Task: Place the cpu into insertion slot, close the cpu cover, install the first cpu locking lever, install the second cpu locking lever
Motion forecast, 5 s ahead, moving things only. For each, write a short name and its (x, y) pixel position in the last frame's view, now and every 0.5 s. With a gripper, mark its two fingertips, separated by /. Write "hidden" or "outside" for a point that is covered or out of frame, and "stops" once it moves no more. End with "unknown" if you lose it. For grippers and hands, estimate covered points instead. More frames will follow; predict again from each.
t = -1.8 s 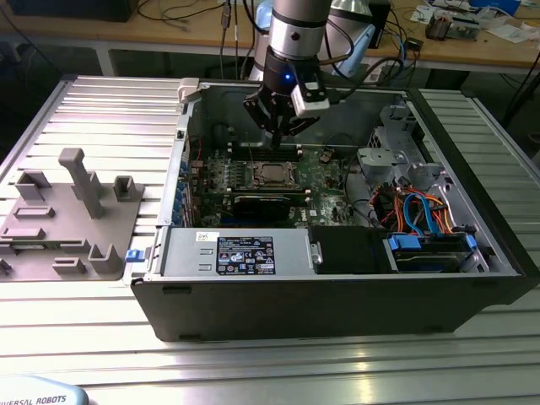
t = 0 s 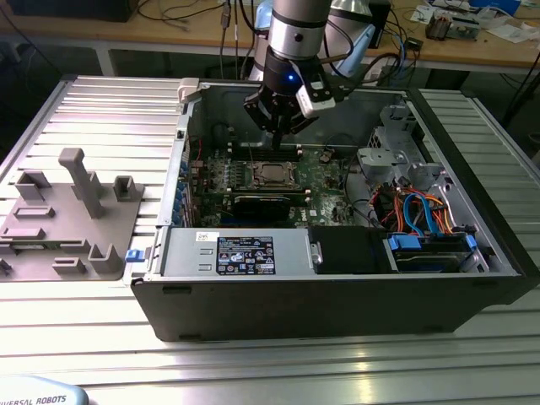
gripper: (276, 147)/(276, 147) (276, 146)/(276, 146) (276, 146)/(276, 146) (276, 146)/(276, 146) (281, 147)/(281, 147) (281, 147)/(281, 147) (280, 146)/(280, 146) (273, 146)/(272, 146) (265, 145)/(264, 145) (252, 144)/(252, 144) (249, 143)/(248, 143)

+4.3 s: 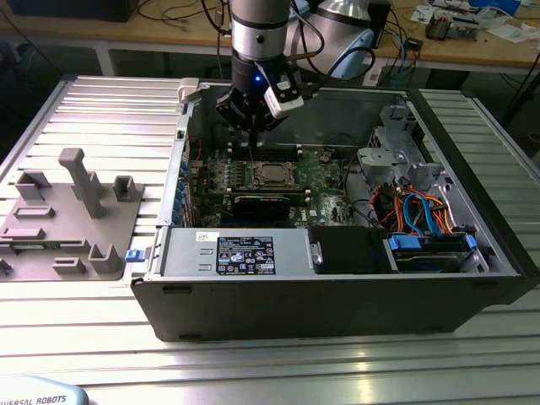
gripper: (256, 144)/(256, 144) (250, 143)/(250, 143) (247, 143)/(246, 143) (243, 142)/(243, 142) (242, 140)/(242, 140) (242, 138)/(242, 138) (243, 138)/(243, 138) (248, 138)/(248, 138) (251, 139)/(251, 139) (254, 139)/(254, 139) (257, 139)/(257, 139)

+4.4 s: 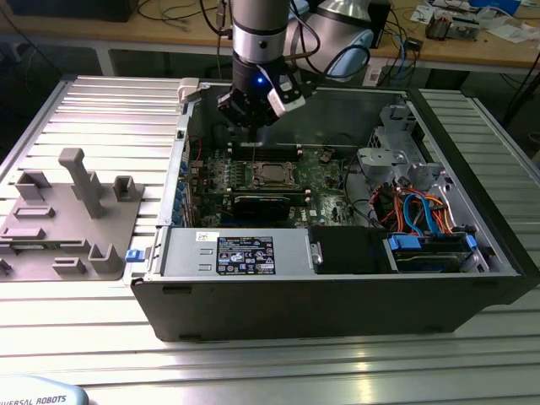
first metal CPU locking lever: (255, 148) (258, 149) (261, 151) (265, 153) (268, 155) (269, 155) (270, 156) (270, 157) stops
gripper: (253, 139)/(253, 139) (256, 139)/(256, 139) (260, 139)/(260, 139) (262, 141)/(262, 141) (263, 143)/(263, 143) (264, 145)/(263, 145) (266, 152)/(265, 152) (267, 154)/(267, 154) (271, 155)/(270, 155) (273, 156)/(273, 156) (275, 157)/(275, 157)

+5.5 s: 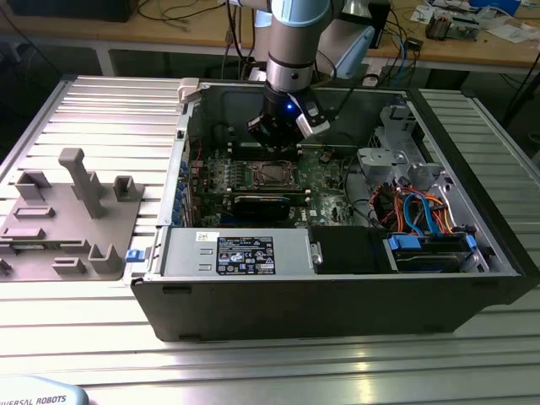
gripper: (276, 158)/(276, 158) (276, 153)/(276, 153) (270, 153)/(270, 153) (263, 152)/(263, 152) (262, 155)/(261, 155) (262, 156)/(261, 156) (263, 156)/(263, 156) (268, 157)/(268, 157) (271, 158)/(271, 158) (273, 159)/(273, 159) (276, 161)/(276, 161)

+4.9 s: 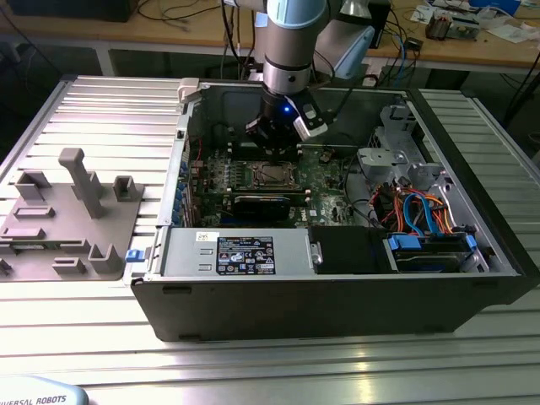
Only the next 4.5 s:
gripper: (275, 161)/(275, 161) (279, 161)/(278, 161) (280, 161)/(280, 161) (280, 160)/(280, 160) (281, 158)/(280, 158) (281, 163)/(281, 163) (282, 168)/(282, 168) (283, 174)/(283, 174) (284, 168)/(284, 168) (285, 163)/(285, 163)

